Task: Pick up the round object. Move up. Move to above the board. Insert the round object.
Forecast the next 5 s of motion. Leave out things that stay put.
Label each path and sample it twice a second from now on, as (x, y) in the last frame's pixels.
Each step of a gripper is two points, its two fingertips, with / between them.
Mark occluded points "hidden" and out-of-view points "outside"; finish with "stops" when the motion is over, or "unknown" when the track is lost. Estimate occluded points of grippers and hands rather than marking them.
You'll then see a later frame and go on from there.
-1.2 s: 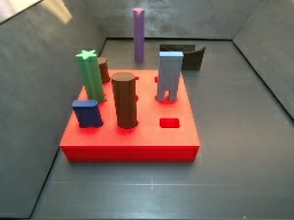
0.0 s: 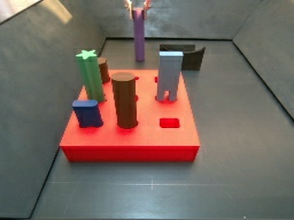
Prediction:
purple cylinder: (139, 34) (141, 32) (145, 27) (143, 12) (138, 1) (134, 0) (137, 0) (139, 8) (137, 30) (136, 52) (133, 59)
gripper: (146, 19)/(133, 19) (148, 17)/(135, 17) (152, 10)/(139, 11) outside outside outside outside outside outside (151, 25)/(126, 24) (145, 39)/(122, 38)

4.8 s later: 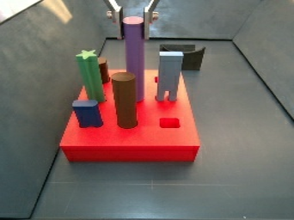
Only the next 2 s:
purple cylinder: (135, 59) (130, 59) (127, 60) (126, 68) (126, 79)
gripper: (147, 37)/(124, 37) (141, 36)/(118, 36) (140, 41)/(117, 40) (138, 46)/(116, 46) (137, 68)/(117, 68)

